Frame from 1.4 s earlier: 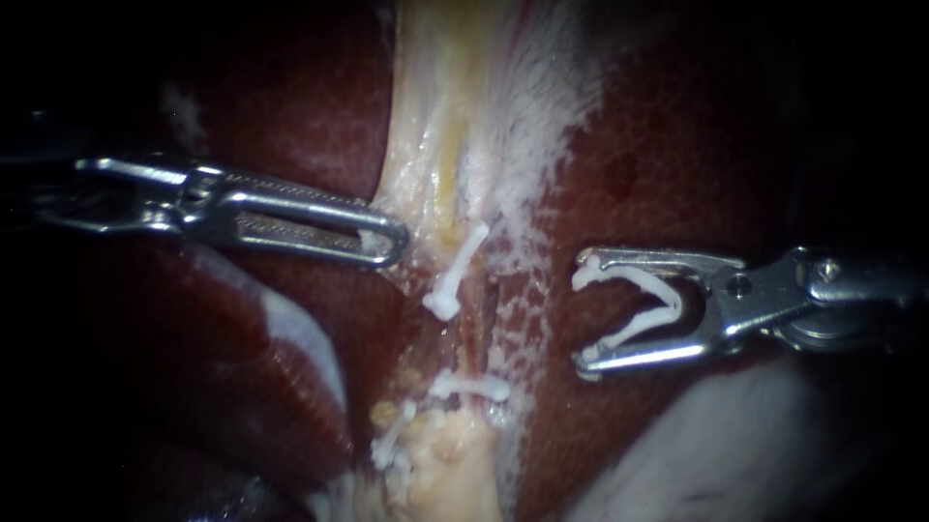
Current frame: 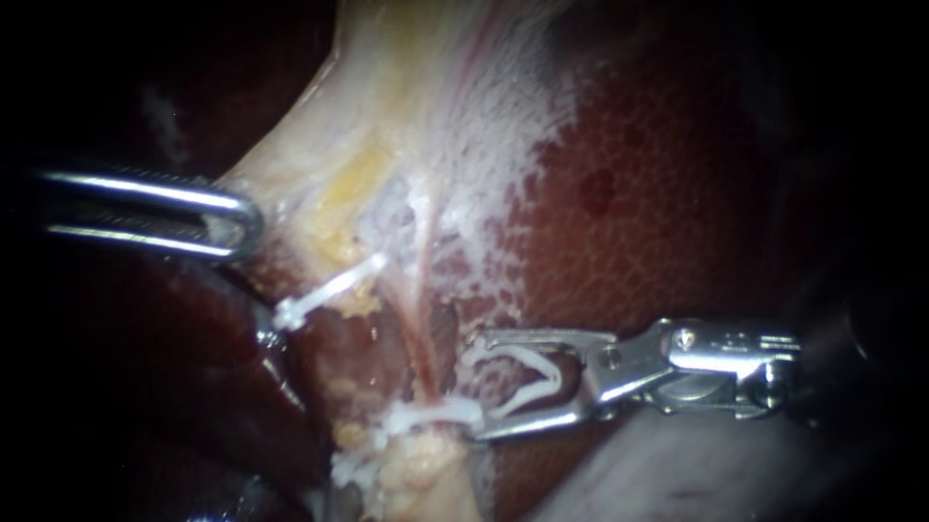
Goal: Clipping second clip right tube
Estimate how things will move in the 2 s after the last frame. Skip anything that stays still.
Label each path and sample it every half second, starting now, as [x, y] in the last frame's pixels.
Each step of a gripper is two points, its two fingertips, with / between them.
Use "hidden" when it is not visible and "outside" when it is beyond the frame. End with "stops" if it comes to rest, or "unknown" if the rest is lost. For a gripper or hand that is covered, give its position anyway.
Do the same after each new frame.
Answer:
white surgical clip: [512, 381] [487, 397] [464, 400] [450, 410] [451, 416]
left grasper: [261, 228]/[253, 233] [256, 237]/[246, 244] [270, 245]/[262, 251] [278, 245]/[269, 251] [279, 245]/[270, 251]
right clip applier: [470, 336]/[472, 435] [449, 352]/[445, 449] [429, 358]/[417, 456] [411, 378]/[404, 462] [401, 407]/[398, 435]

